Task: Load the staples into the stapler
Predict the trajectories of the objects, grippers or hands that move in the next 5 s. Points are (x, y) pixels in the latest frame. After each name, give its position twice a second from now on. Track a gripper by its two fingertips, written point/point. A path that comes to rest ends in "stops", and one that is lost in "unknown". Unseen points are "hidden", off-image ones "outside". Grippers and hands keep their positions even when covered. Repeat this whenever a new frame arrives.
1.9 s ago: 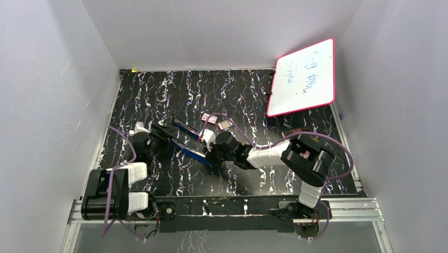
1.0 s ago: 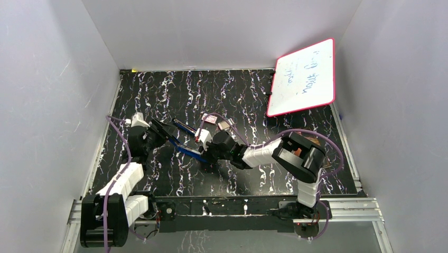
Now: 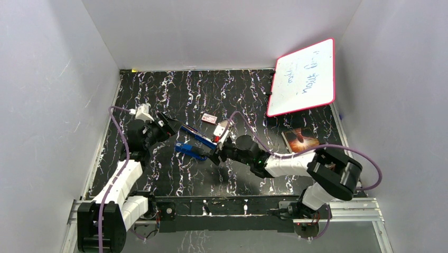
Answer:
left gripper: (181, 124)/(174, 133) (183, 120)/(177, 128) (184, 121)/(178, 128) (187, 122)/(181, 128) (189, 122)/(184, 128) (190, 118)/(184, 125) (188, 116)/(182, 123) (188, 112)/(182, 119) (198, 113)/(191, 122) (207, 122)/(202, 129) (212, 128)/(205, 135)
right gripper: (211, 160)/(215, 152) (217, 155)/(222, 147) (219, 152)/(223, 145) (218, 152)/(222, 145) (215, 149)/(219, 142) stops

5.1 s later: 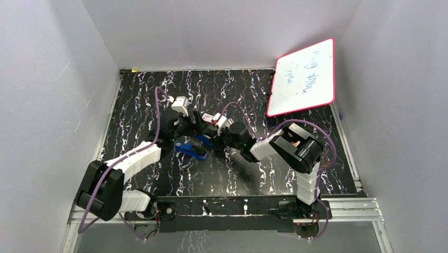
blue stapler: (191, 151) (191, 151) (191, 151) (194, 152) (199, 155) (233, 154) (240, 151) (242, 152) (243, 156) stops
left gripper: (212, 129)/(206, 136) (198, 119)/(196, 129) (198, 141)/(193, 148) (202, 149)/(196, 156) (202, 151)/(200, 158) (231, 149)/(234, 157) (232, 152)/(237, 160) (232, 155)/(237, 162) (232, 156)/(238, 164) stops
right gripper: (213, 148)/(217, 141) (218, 150)/(220, 141) (230, 157)/(224, 148) (237, 160)/(228, 151) (241, 160)/(233, 151) (255, 156)/(249, 147) (260, 153)/(253, 144) (254, 153)/(249, 145) stops

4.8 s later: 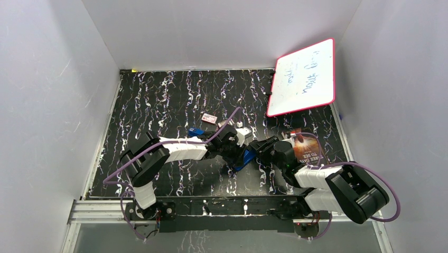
blue stapler: (203, 138) (203, 138) (203, 138) (203, 138) (203, 138) (204, 138) (205, 138) (207, 139) (211, 140) (209, 143) (212, 146)
left gripper: (233, 158)/(239, 166) (233, 158)/(239, 166) (232, 157)/(239, 165) (228, 155)/(233, 164) (212, 139)/(208, 147) (204, 133)/(198, 140) (199, 131)/(195, 138) (199, 135)/(199, 142) (199, 139)/(204, 146) (199, 146)/(206, 150) (203, 148)/(211, 152)
right gripper: (255, 154)/(250, 145) (255, 154)/(250, 145) (256, 154)/(250, 145) (266, 152)/(260, 143) (267, 155)/(261, 146) (266, 156)/(260, 146) (265, 155)/(259, 145) (264, 152)/(258, 142) (261, 147)/(256, 137) (241, 130)/(235, 122) (224, 136)/(218, 127)

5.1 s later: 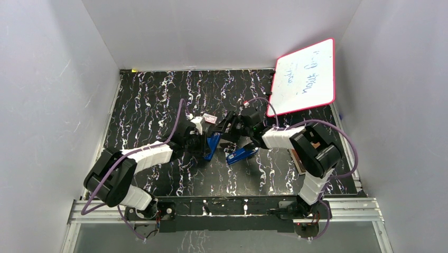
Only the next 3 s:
left gripper: (204, 148)/(211, 152) (205, 148)/(212, 152) (205, 148)/(213, 152) (203, 147)/(210, 153) (198, 146)/(204, 153) (192, 141)/(196, 150) (182, 129)/(185, 142)
right gripper: (222, 137)/(216, 128) (221, 141)/(215, 133) (220, 143)/(214, 134) (226, 141)/(220, 132) (239, 140)/(233, 130) (254, 139)/(247, 130) (274, 136)/(264, 133)

